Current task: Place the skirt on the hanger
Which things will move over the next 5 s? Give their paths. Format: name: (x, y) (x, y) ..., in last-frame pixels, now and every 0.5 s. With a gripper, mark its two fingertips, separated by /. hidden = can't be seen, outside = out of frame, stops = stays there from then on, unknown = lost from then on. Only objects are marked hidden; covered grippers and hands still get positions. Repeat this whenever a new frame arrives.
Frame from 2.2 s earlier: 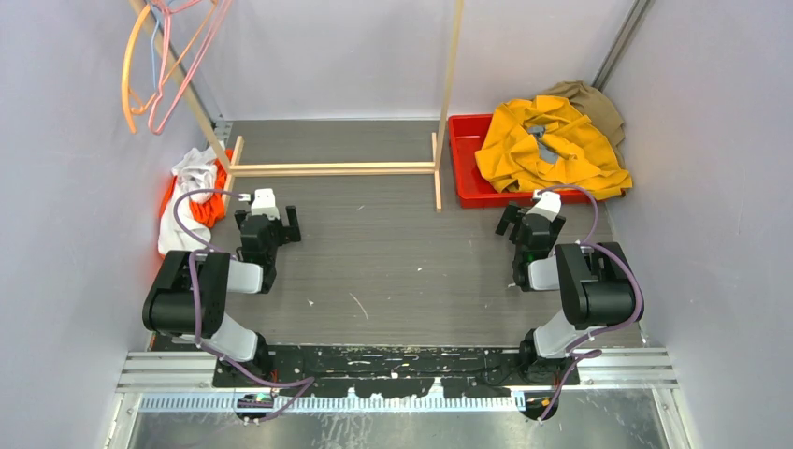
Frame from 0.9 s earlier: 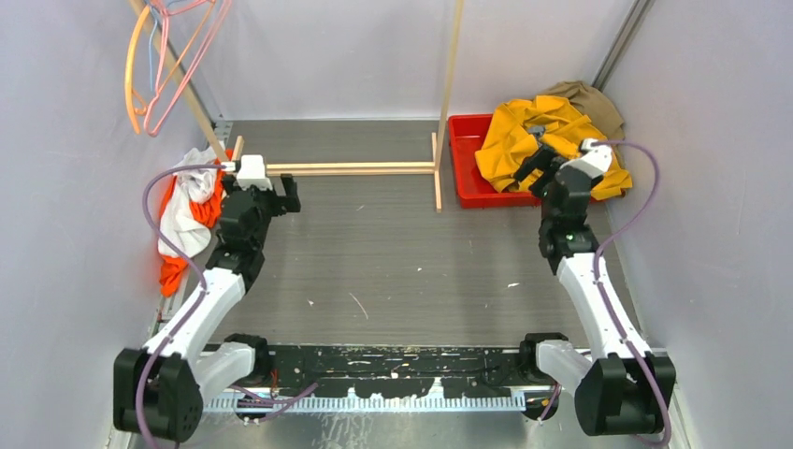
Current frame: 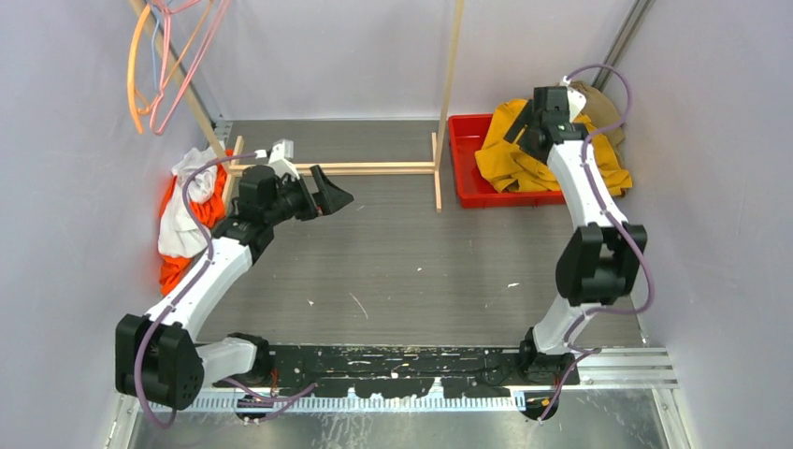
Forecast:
yellow pleated skirt: (549, 149) (549, 149) (550, 150) (559, 145) (472, 213) (408, 261) (396, 268) (396, 268) (397, 268) (397, 265) (392, 255)
robot's left gripper: (328, 203)/(352, 197) (352, 228)/(377, 221) (336, 232)/(367, 226) (329, 227)/(362, 223) (325, 222)/(358, 219) (310, 228)/(344, 224) (299, 247)/(333, 241) (326, 283)/(360, 287) (328, 320)/(363, 328) (354, 305)/(361, 306) (369, 240)/(374, 241)
robot's right gripper: (515, 141)/(542, 158) (509, 144)/(537, 158) (516, 152)/(516, 152) (549, 81)/(549, 81) (513, 93)/(513, 93) (360, 166)/(360, 166) (341, 164)/(366, 162) (418, 234)/(446, 229) (415, 317)/(436, 314) (409, 317)/(433, 312) (426, 298)/(453, 293)

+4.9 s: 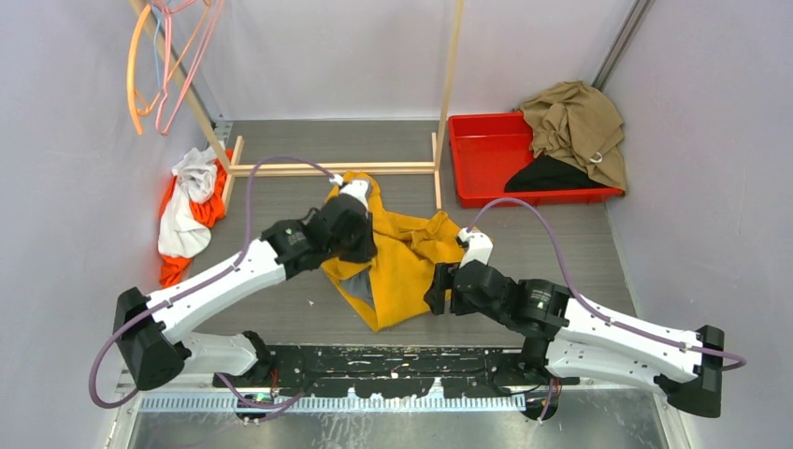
yellow pleated skirt: (392, 256) (397, 251) (398, 247) (399, 242) (395, 236) (381, 218) (332, 208) (335, 206) (372, 208) stops
robot's left gripper: (370, 249)/(375, 250) (371, 223)/(376, 223) (370, 211)/(375, 212) (365, 210)/(370, 211) (355, 202)/(358, 202) (326, 167)/(330, 167) (293, 127)/(296, 125) (312, 133)/(315, 132) (347, 135)/(350, 134) stops
robot's right gripper: (426, 297)/(453, 293) (396, 315)/(422, 300) (359, 311)/(389, 295) (361, 305)/(387, 292) (380, 303)/(390, 298) (420, 268)/(422, 267) (405, 189)/(425, 184) (340, 263)/(363, 247) (316, 279)/(344, 262) (334, 263)/(357, 254) (322, 271)/(351, 258)

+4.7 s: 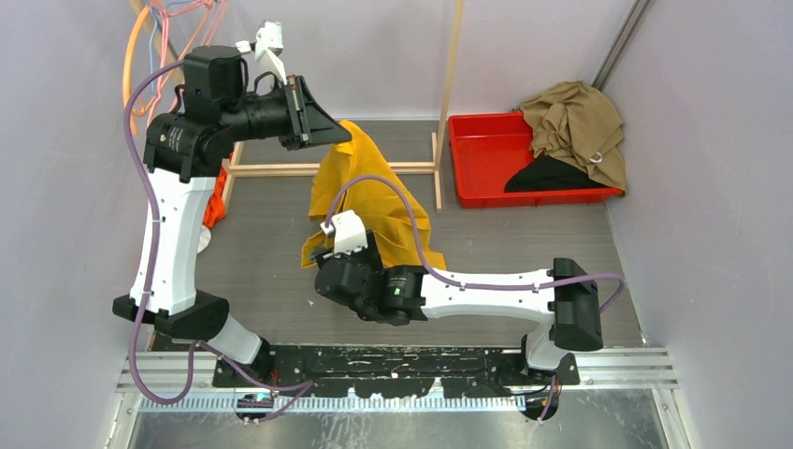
yellow pleated skirt: (372, 212) (373, 215) (371, 209) (375, 205) (348, 165) (368, 178) (372, 233) (373, 263) stops
robot's left gripper: (349, 136)/(351, 135) (348, 135)/(351, 134) (348, 135)/(351, 135) (344, 134)/(346, 133) (310, 68)/(312, 66) (303, 142)/(304, 141) (322, 289)/(342, 278) (298, 219)/(331, 209) (212, 111)/(255, 93) (112, 112)/(156, 81) (96, 105)/(132, 72)
robot's right gripper: (330, 264)/(358, 253) (318, 268)/(348, 255) (316, 254)/(343, 245) (355, 258)/(355, 258) (418, 144)/(418, 144) (448, 167)/(448, 167) (437, 285)/(458, 275) (422, 225)/(455, 217) (415, 232)/(446, 222) (404, 248)/(432, 239) (397, 256)/(423, 246)

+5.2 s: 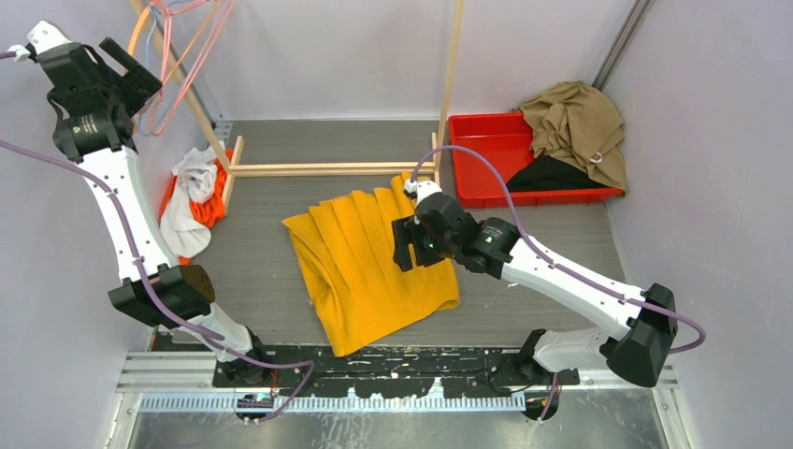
orange hanger: (157, 50) (166, 50) (175, 48) (195, 38) (211, 33) (198, 40) (181, 48) (175, 49) (173, 47) (170, 40) (168, 32)
pink wire hangers: (187, 50) (193, 50) (199, 48) (216, 38) (231, 33) (217, 40) (202, 48) (197, 49) (195, 47) (198, 44) (201, 41)
blue wire hanger: (165, 50) (176, 50) (187, 48) (202, 39) (219, 34) (206, 40) (190, 48) (185, 49) (184, 48) (187, 46) (190, 43)
robot's left gripper: (117, 106)/(149, 75) (134, 91)/(148, 77) (183, 73)/(198, 63) (233, 62)/(249, 57) (237, 64)/(266, 57) (207, 90)/(240, 77) (197, 97)/(213, 88) (187, 96)/(198, 90) (189, 93)/(192, 92) (178, 85)/(181, 84) (173, 68)/(176, 67)
robot's right gripper: (396, 259)/(421, 249) (392, 260)/(418, 251) (393, 263)/(418, 253) (396, 262)/(421, 252) (397, 262)/(422, 252) (395, 266)/(420, 257) (390, 268)/(415, 259) stops

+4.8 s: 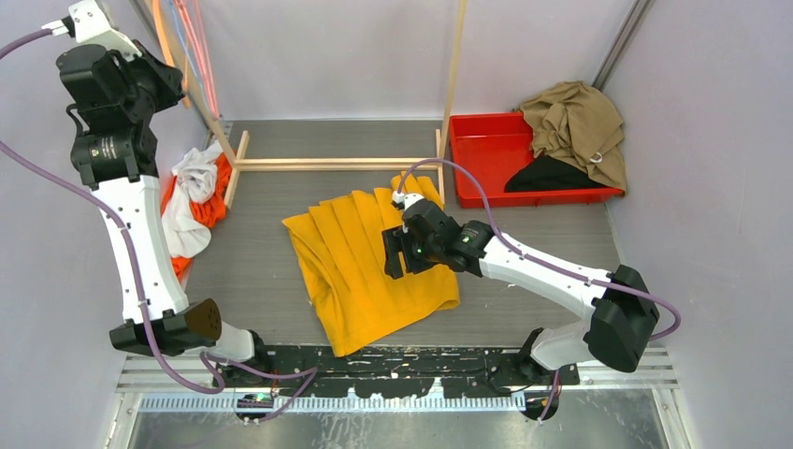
orange hanger: (169, 33) (167, 29) (167, 25) (177, 38) (177, 38) (177, 36) (178, 37) (177, 37) (177, 38) (177, 42) (183, 56)
robot's left gripper: (173, 72)/(176, 70) (170, 66)/(173, 65) (146, 40)/(150, 39) (128, 18)/(130, 18) (136, 43)/(171, 31) (124, 50)/(154, 38) (139, 56)/(163, 46) (151, 49)/(155, 47) (154, 49)/(158, 48) (140, 29)/(143, 28) (152, 63)/(155, 62)
robot's right gripper: (387, 271)/(410, 262) (387, 274)/(411, 265) (388, 274)/(411, 265) (389, 275)/(412, 267) (390, 278)/(414, 269) (390, 281)/(413, 272) stops

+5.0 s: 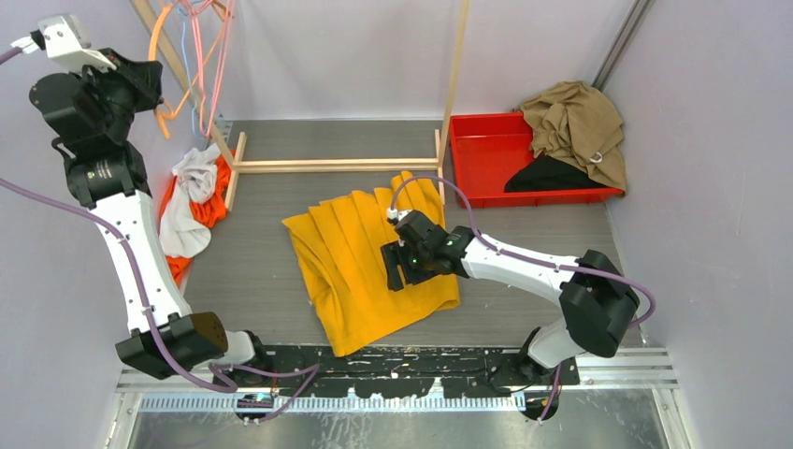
orange hanger: (183, 56) (171, 44) (169, 47) (175, 54) (192, 115) (237, 181) (291, 226) (315, 236) (324, 221) (312, 193) (318, 184)
blue wire hanger: (193, 55) (191, 53) (192, 56) (193, 56) (191, 57) (196, 55) (202, 56) (208, 55) (209, 55) (207, 55) (202, 56)
robot's left gripper: (152, 63)/(156, 62) (143, 45)/(146, 44) (139, 48)/(143, 47) (142, 61)/(146, 60) (162, 120)/(166, 118) (209, 189)/(211, 187) (258, 232)/(260, 231) (288, 240)/(290, 239) (291, 225)/(293, 224) (280, 191)/(283, 191) (303, 182)/(306, 184)
robot's right gripper: (390, 287)/(413, 278) (390, 288)/(413, 279) (390, 290)/(412, 282) (388, 290)/(410, 281) (388, 290)/(411, 282) (391, 287)/(413, 277) (401, 293)/(424, 282) (417, 318)/(442, 296) (371, 256)/(397, 246) (347, 181)/(373, 191) (339, 168)/(363, 183)

